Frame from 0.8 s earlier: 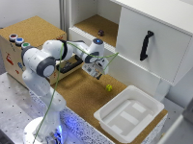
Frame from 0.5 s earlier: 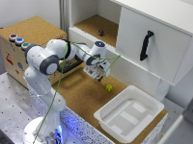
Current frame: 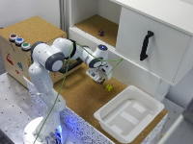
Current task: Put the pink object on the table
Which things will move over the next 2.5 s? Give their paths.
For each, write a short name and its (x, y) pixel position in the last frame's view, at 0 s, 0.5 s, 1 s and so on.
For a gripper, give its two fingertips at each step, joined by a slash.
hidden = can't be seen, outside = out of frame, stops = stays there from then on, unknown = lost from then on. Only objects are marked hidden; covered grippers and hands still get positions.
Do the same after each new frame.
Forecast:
gripper: (101, 78)/(99, 76) (103, 78)/(99, 75) (104, 78)/(96, 72) (104, 78)/(96, 72) (104, 77)/(96, 71) (102, 74)/(93, 69)

